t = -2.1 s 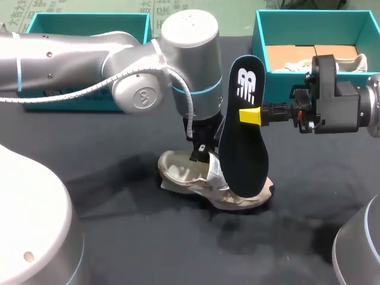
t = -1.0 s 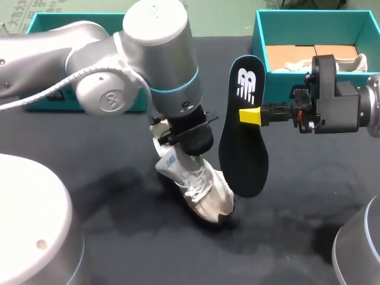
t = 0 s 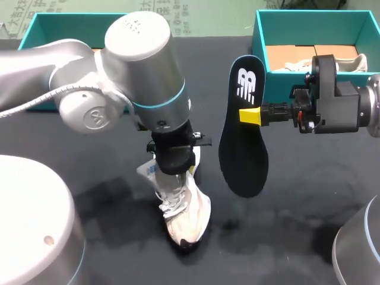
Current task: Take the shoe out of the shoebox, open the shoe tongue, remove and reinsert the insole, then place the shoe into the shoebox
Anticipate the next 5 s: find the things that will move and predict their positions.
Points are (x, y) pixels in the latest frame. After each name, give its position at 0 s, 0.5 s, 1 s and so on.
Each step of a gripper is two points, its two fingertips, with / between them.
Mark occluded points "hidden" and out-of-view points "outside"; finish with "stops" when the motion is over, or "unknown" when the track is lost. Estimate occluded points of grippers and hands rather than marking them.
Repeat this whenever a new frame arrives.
white sneaker: (180, 191) (180, 196) (185, 197) (190, 197) (194, 194) stops
black and blue insole: (244, 129) (244, 129) (244, 129) (244, 129) (244, 129) (244, 129) (244, 129) (244, 129) (244, 129) (246, 127) (252, 115)
robot's left gripper: (189, 167)/(188, 167) (190, 176)/(189, 176) (196, 179)/(195, 179) (201, 182)/(200, 182) (213, 177)/(206, 177) (229, 159)/(198, 161) (222, 126)/(192, 135) (213, 107)/(188, 123) (211, 99)/(192, 121) (214, 83)/(200, 108) (206, 73)/(198, 101)
robot's right gripper: (240, 114)/(240, 113) (240, 114)/(240, 113) (240, 114)/(240, 113) (240, 114)/(240, 113) (240, 114)/(240, 113) (240, 114)/(240, 113) (240, 114)/(240, 113) (240, 114)/(240, 113) (240, 114)/(240, 113) (240, 114)/(240, 113) (253, 98)/(253, 98)

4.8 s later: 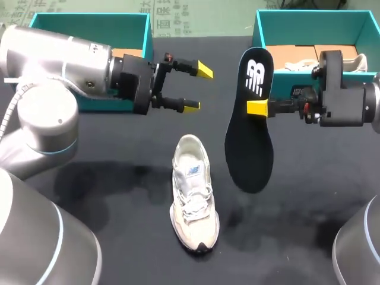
black and blue insole: (250, 122) (255, 104) (245, 98) (240, 93) (242, 91) (237, 91) (226, 89) (221, 91) (221, 91) (221, 90) (208, 92)
robot's left gripper: (212, 76)/(201, 104) (197, 76)/(192, 104) (196, 76)/(191, 104) (196, 76)/(191, 104) (196, 75)/(191, 104) (196, 75)/(191, 104) (199, 75)/(195, 102) (213, 73)/(210, 98) (220, 83)/(219, 93) (220, 89)/(220, 90) (208, 90)/(208, 91)
robot's right gripper: (247, 106)/(247, 105) (254, 85)/(254, 84) (248, 76)/(248, 77) (232, 69)/(232, 70) (237, 69)/(237, 71) (235, 65)/(235, 67) (218, 66)/(219, 68) (216, 71)/(217, 73) (215, 71)/(216, 73) (215, 71)/(216, 73) (226, 67)/(226, 88)

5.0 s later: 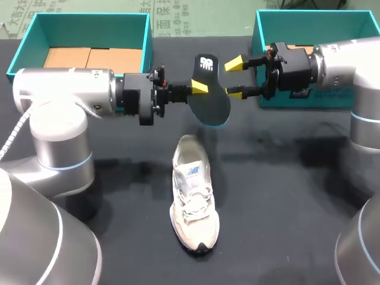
black and blue insole: (208, 92) (194, 95) (185, 95) (179, 91) (178, 91) (177, 96) (177, 98) (176, 94) (179, 97) (184, 97) (187, 97)
robot's left gripper: (208, 90)/(208, 91) (194, 99)/(194, 101) (190, 95)/(190, 97) (180, 95)/(180, 97) (180, 93)/(180, 95) (177, 96)/(177, 97) (178, 97)/(178, 97) (173, 80)/(172, 79) (176, 82)/(176, 80) (183, 81)/(183, 79) (185, 80)/(185, 79)
robot's right gripper: (226, 67)/(226, 88) (237, 74)/(237, 101) stops

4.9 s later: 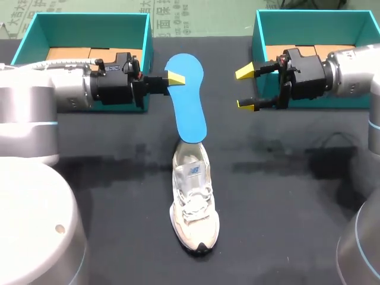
robot's right gripper: (237, 75)/(238, 101) (228, 55)/(243, 82) (209, 39)/(236, 63) (193, 36)/(229, 53) (172, 38)/(212, 48) (162, 44)/(204, 49) (161, 41)/(203, 46) (184, 33)/(225, 46) (205, 36)/(240, 56) (213, 42)/(240, 66) (222, 51)/(241, 79)

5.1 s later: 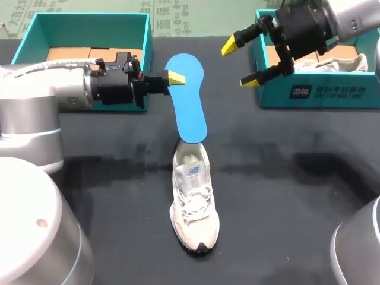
black and blue insole: (187, 97) (182, 85) (178, 74) (175, 66) (173, 64) (172, 62) (171, 63) (172, 66) (172, 69) (177, 75) (181, 77)
robot's left gripper: (186, 80)/(186, 79) (184, 75)/(184, 74) (177, 65)/(177, 64) (173, 54)/(173, 54) (172, 55)/(172, 57) (173, 68)/(172, 70) (170, 64)/(170, 67) (174, 71)/(174, 73) (172, 68)/(172, 70) (177, 75)/(177, 77) (181, 76)/(181, 78)
robot's right gripper: (223, 52)/(240, 81) (227, 59)/(237, 89) (230, 62)/(237, 92) (230, 62)/(237, 92) (230, 61)/(236, 92) (230, 62)/(237, 92) (230, 61)/(237, 92) (229, 61)/(236, 92) (229, 61)/(236, 92) (220, 65)/(224, 95) (205, 68)/(210, 97)

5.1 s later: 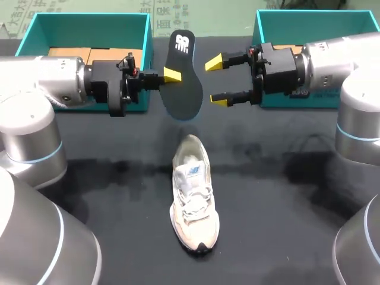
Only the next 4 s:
black and blue insole: (181, 77) (187, 75) (188, 75) (190, 75) (191, 75) (195, 78) (201, 82) (204, 86) (206, 90)
robot's left gripper: (181, 77)/(181, 79) (187, 76)/(186, 77) (190, 74)/(190, 76) (191, 74)/(191, 76) (191, 75)/(191, 76) (176, 71)/(175, 89) (160, 66)/(154, 96) (156, 80)/(145, 114) (154, 89)/(139, 124)
robot's right gripper: (205, 67)/(210, 96) (193, 73)/(198, 97) (191, 82)/(194, 94) (191, 84)/(192, 91) (191, 86)/(191, 89) (195, 89)/(196, 91) (200, 92)/(201, 94) (204, 100)/(204, 101) (204, 103)/(205, 104)

